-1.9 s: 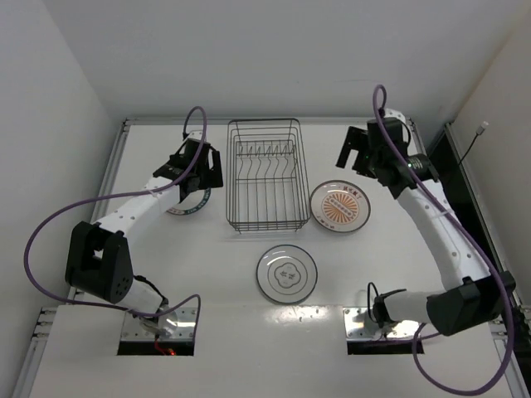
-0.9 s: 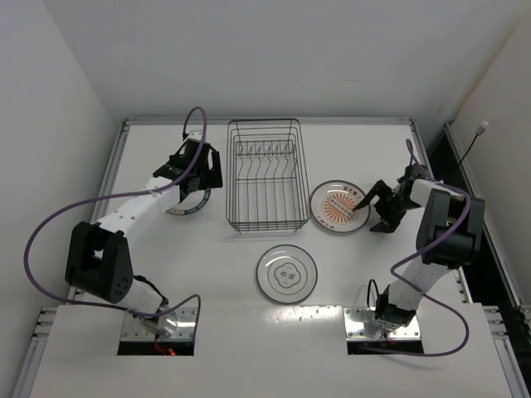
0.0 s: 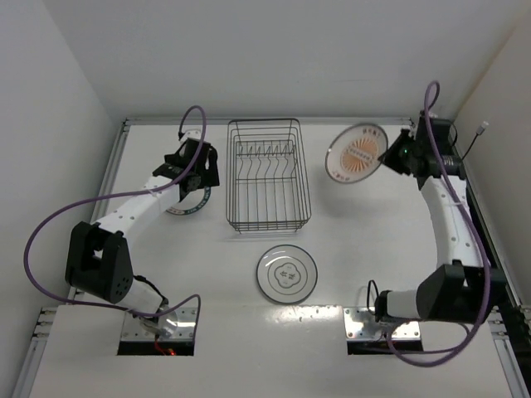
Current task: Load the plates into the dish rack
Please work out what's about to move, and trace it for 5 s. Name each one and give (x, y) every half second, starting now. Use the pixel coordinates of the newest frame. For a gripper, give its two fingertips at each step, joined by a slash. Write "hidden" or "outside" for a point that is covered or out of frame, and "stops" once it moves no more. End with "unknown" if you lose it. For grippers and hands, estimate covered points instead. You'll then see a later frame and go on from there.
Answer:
orange sunburst plate: (357, 153) (319, 144) (303, 143) (292, 146) stops
green-rimmed plate: (185, 192) (185, 192) (185, 192) (185, 192) (185, 192) (185, 192) (191, 190) (197, 164) (225, 168) (263, 147) (286, 137)
robot's left gripper: (183, 181)/(209, 178) (163, 175)/(193, 166) (163, 175)/(192, 166) (163, 176)/(193, 166) (161, 193)/(186, 180) (161, 215)/(171, 195) (176, 206)/(176, 206) (178, 178)/(178, 178) (215, 182)/(215, 182) (216, 183)/(223, 180) (200, 188)/(216, 182)
robot's right gripper: (379, 158)/(380, 158) (340, 139)/(341, 139) (318, 132)/(318, 132) (298, 138)/(300, 137) (309, 143)/(318, 142) (323, 186)/(333, 185) (327, 192)/(336, 191) (301, 199)/(321, 194) (267, 181)/(282, 178) (281, 160)/(281, 160) (301, 122)/(301, 122)

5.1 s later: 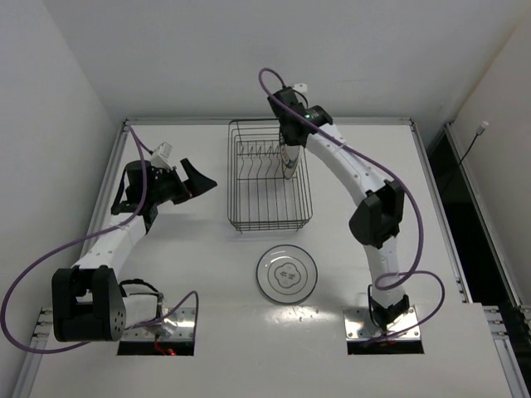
green-rimmed plate: (289, 139) (287, 147) (286, 152) stops
white plate with black line pattern: (286, 274) (286, 274) (286, 274) (286, 274) (286, 274) (282, 270) (297, 259) (310, 207) (307, 176) (291, 147) (285, 152)
robot's right gripper: (301, 137)/(301, 137) (296, 140)/(296, 140) (282, 153)/(293, 151) (324, 198)/(344, 197) (317, 267)/(332, 272) (308, 264)/(310, 265) (317, 257)/(317, 257) (334, 197)/(334, 197) (323, 149)/(323, 149) (303, 127)/(303, 127) (293, 128)/(293, 128)

